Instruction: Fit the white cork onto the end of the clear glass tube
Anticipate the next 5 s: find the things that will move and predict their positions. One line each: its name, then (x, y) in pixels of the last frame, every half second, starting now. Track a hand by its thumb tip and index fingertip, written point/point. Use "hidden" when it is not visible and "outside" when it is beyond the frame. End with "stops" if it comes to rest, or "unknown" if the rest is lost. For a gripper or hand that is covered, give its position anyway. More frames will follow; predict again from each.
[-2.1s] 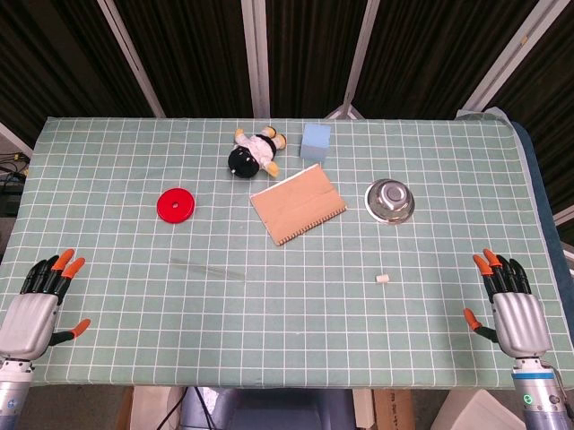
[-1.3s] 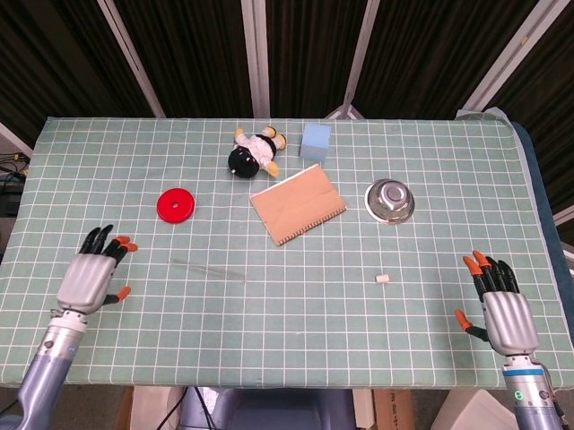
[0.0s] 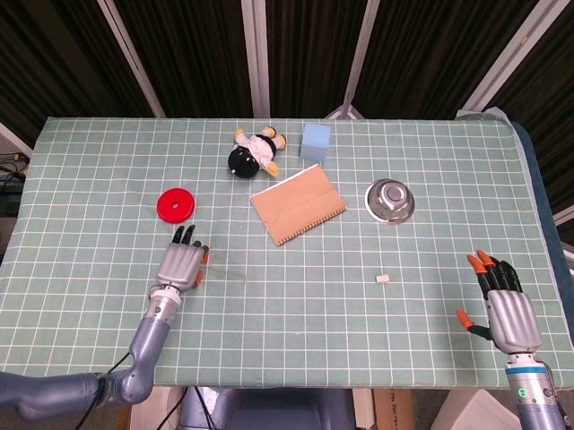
clear glass tube: (208, 270) (211, 271) (217, 262) (217, 248) (213, 235) (208, 230) (205, 227) (204, 226) (204, 226) (205, 228) (217, 234)
white cork: (382, 279) (382, 279) (382, 279) (382, 279) (382, 279) (382, 279) (382, 279) (382, 279) (382, 278) (383, 274) (383, 254)
left hand: (200, 273)/(205, 262) (202, 271)/(206, 261) (208, 263)/(212, 253) (207, 251)/(212, 240) (201, 238)/(206, 227) (196, 234)/(199, 222) (192, 230)/(196, 219) (191, 229)/(196, 218) (191, 229)/(196, 218) (193, 232)/(197, 220) (207, 241)/(211, 230)
right hand: (459, 311)/(469, 256) (459, 311)/(469, 256) (458, 311)/(467, 257) (442, 304)/(446, 259) (413, 292)/(410, 265) (397, 288)/(393, 270) (389, 284)/(386, 271) (388, 284)/(385, 272) (386, 284)/(384, 272) (385, 279)/(385, 269) (385, 258)/(385, 248)

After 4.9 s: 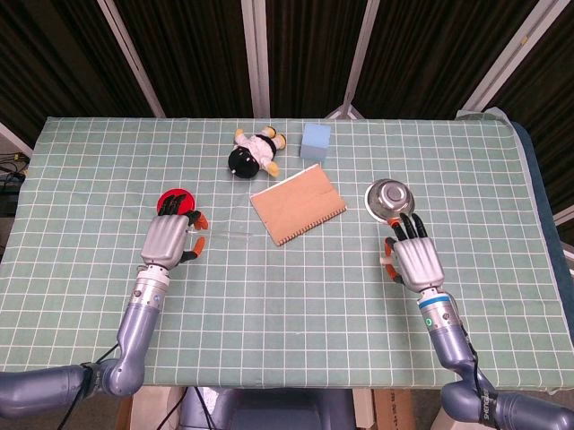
clear glass tube: (213, 233) (234, 238) (245, 237) (252, 237) (253, 237) stops
white cork: (386, 261) (376, 233) hidden hidden hidden hidden hidden hidden hidden hidden hidden
left hand: (202, 238)/(205, 228) (226, 247)/(228, 236) (237, 246)/(238, 234) (244, 246)/(245, 235) (246, 245)/(247, 234) stops
right hand: (387, 265)/(387, 254) (373, 238)/(372, 227) (351, 237)/(345, 226) (336, 237)/(331, 226) (322, 234)/(316, 225) (309, 234)/(303, 225) stops

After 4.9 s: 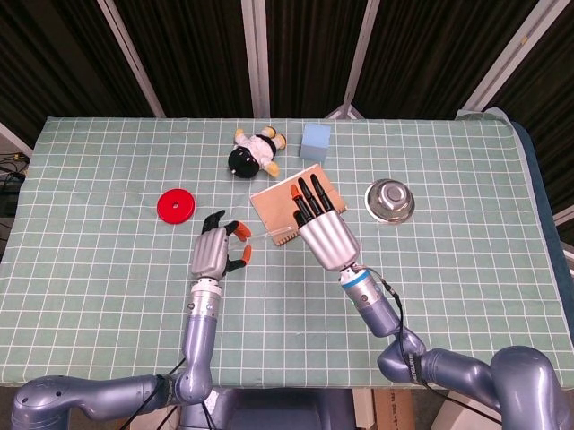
clear glass tube: (257, 237) (259, 238) (262, 240) (265, 241) (268, 243) (270, 242) (268, 242) (266, 243) (266, 245) (266, 252) (263, 266)
white cork: hidden hidden hidden hidden hidden hidden hidden (305, 240) (306, 242) (305, 251) (302, 266)
left hand: (248, 246)/(249, 236) (251, 247)/(252, 237) (253, 248)/(254, 238) (256, 250)/(256, 238) (259, 252)/(259, 240) (261, 251)/(261, 239) (259, 249)/(260, 238) (256, 250)/(257, 238) (255, 251)/(256, 239) (254, 258)/(256, 246) (252, 269)/(254, 259)
right hand: (306, 233)/(300, 223) (302, 235)/(297, 225) (301, 237)/(295, 227) (301, 238)/(295, 228) (301, 240)/(294, 229) (303, 239)/(295, 228) (307, 244)/(285, 201) (315, 245)/(292, 201) (322, 243)/(299, 197) (330, 236)/(309, 189) (340, 231)/(318, 183)

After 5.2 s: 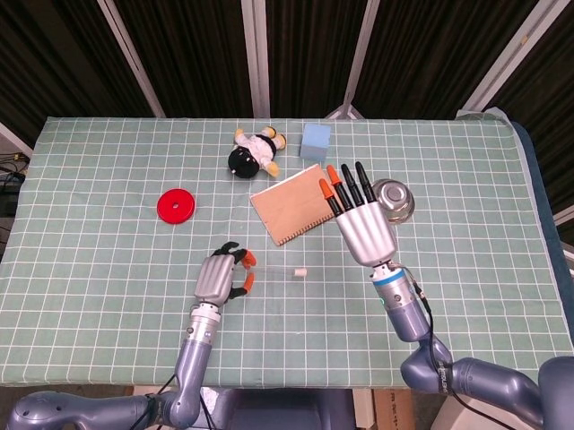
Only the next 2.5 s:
clear glass tube: (262, 271) (261, 276) (256, 280) (249, 282) stops
white cork: (300, 272) (299, 279) (292, 284) (285, 286) stops
left hand: (251, 274)/(254, 264) (250, 279)/(254, 268) (245, 284)/(248, 273) (235, 286)/(239, 274) (227, 282)/(231, 262) (222, 274)/(226, 245)

